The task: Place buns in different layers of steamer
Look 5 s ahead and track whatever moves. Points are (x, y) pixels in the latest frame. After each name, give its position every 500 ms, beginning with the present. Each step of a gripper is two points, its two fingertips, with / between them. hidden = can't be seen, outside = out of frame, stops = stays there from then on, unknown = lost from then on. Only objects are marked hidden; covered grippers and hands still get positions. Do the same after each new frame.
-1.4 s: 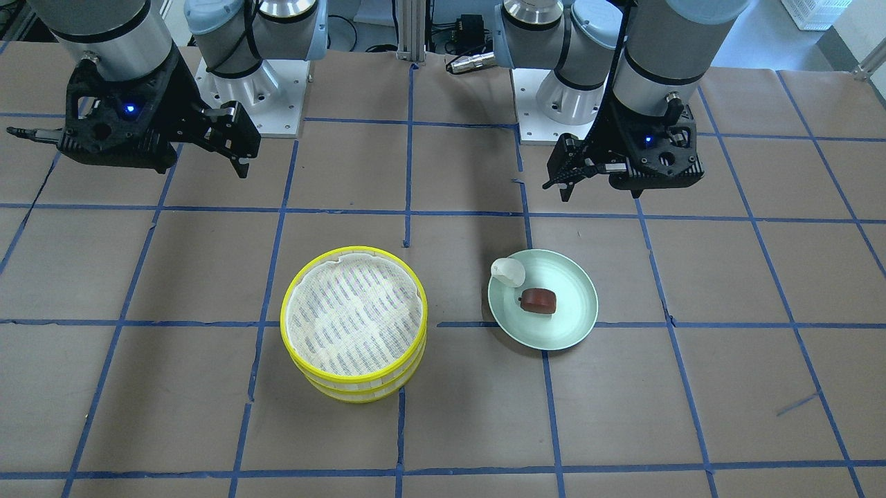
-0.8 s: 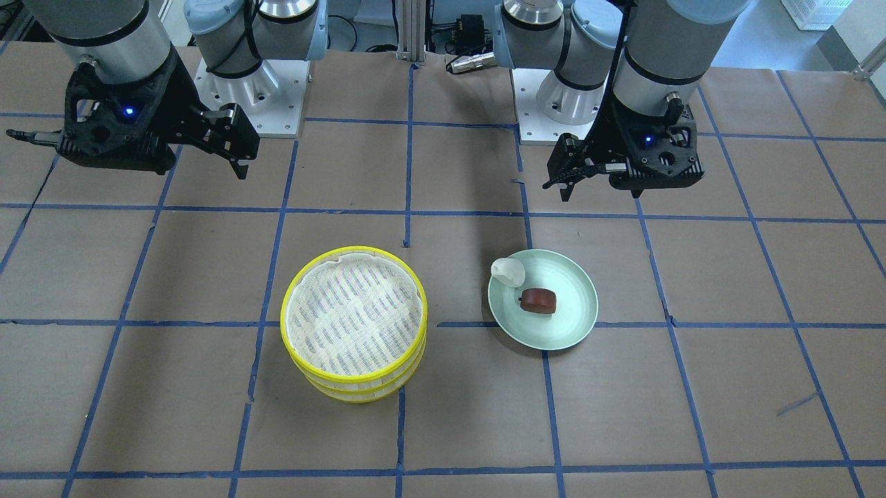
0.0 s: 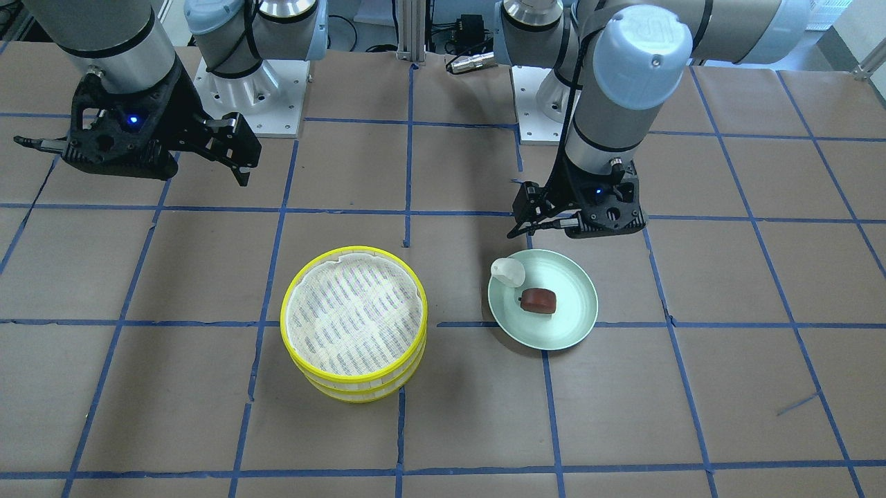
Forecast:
yellow-rimmed steamer layer: (354, 317) (354, 317) (354, 317) (354, 317) (354, 317) (354, 316) (354, 315) (343, 310) (293, 297) (159, 264) (106, 249)
white bun: (508, 271) hidden hidden hidden hidden hidden (505, 268) (505, 269) (499, 273) (476, 285) (432, 304)
robot's left gripper: (588, 224)/(531, 230) (551, 265)/(499, 272) (530, 282)/(483, 287) (525, 275)/(480, 284) (522, 273)/(481, 282) (517, 272)/(486, 279) (516, 261)/(486, 268) (508, 259)/(493, 262) (506, 270)/(502, 271) (485, 278)/(481, 279) (413, 295)/(410, 296)
robot's right gripper: (243, 181)/(172, 176) (257, 214)/(188, 209) (315, 261)/(253, 258) (324, 286)/(265, 284) (318, 302)/(263, 298) (311, 308)/(263, 304) (301, 307)/(276, 305) (286, 306)/(281, 306) (236, 291)/(230, 291) (84, 261)/(78, 261) (16, 245)/(10, 246)

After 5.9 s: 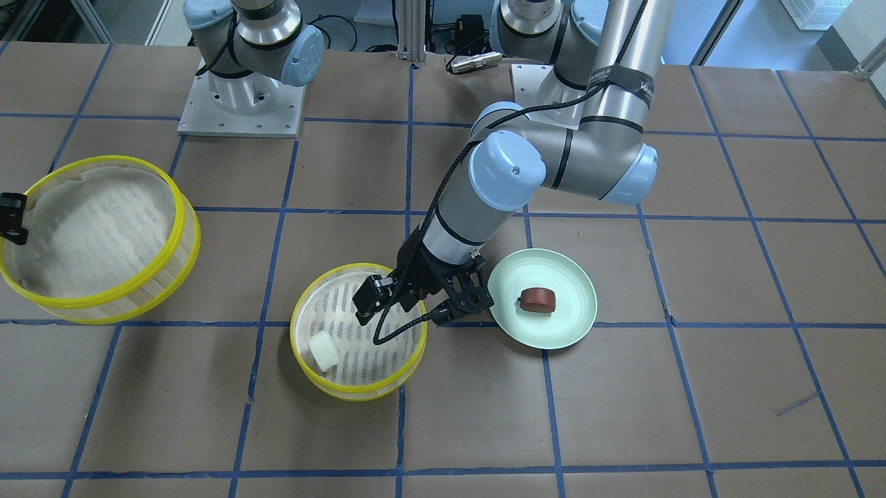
yellow-rimmed steamer layer: (100, 239) (185, 249) (245, 272) (302, 295) (352, 315) stops
brown bun: (537, 300) hidden hidden hidden (538, 300) (542, 303) (536, 301) (495, 285) (477, 269) (462, 256) (460, 256)
robot's left gripper: (402, 307)/(363, 318) (500, 318)/(447, 321) (562, 310)/(512, 310) (565, 301)/(518, 301) (559, 301)/(519, 301) (545, 306)/(533, 306) (545, 299)/(537, 299) (501, 284)/(493, 284) (476, 259)/(467, 259) (469, 256)/(460, 255) (470, 256)/(461, 255)
robot's right gripper: (25, 237)/(19, 238) (106, 242)/(100, 242) (204, 265)/(198, 264) (270, 298)/(265, 297) (286, 302)/(281, 301) stops

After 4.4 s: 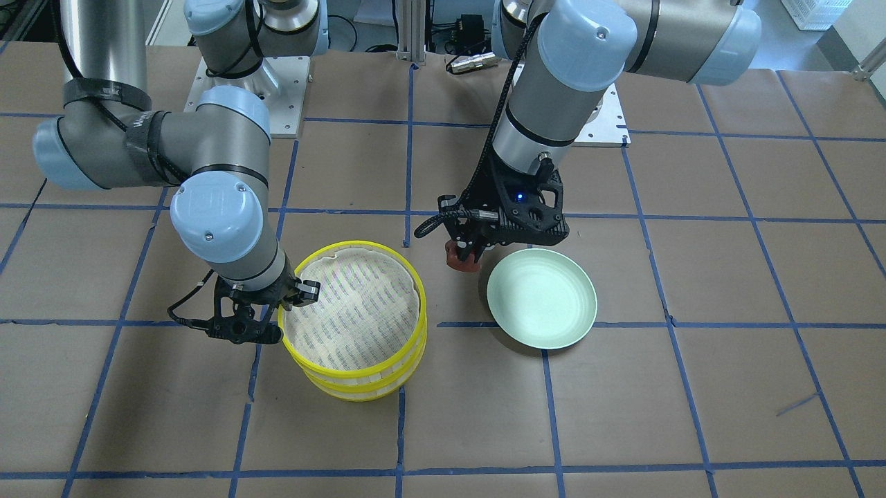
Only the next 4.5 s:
brown bun: (462, 256) (462, 256) (433, 263) (400, 271) (384, 281) (392, 295) (396, 302) stops
robot's left gripper: (470, 256)/(462, 255) (469, 256)/(461, 255) (467, 256)/(458, 255) (435, 265)/(427, 263) (373, 275)/(367, 274) (395, 276)/(342, 265) (493, 277)/(434, 258) (594, 216)/(532, 208) (619, 179)/(556, 174) (625, 168)/(561, 165)
robot's right gripper: (288, 303)/(283, 302) (291, 302)/(286, 301) (293, 301)/(283, 299) (276, 288)/(220, 285) (243, 216)/(175, 215) (231, 161)/(157, 160) (235, 171)/(161, 169) (245, 179)/(172, 177) stops

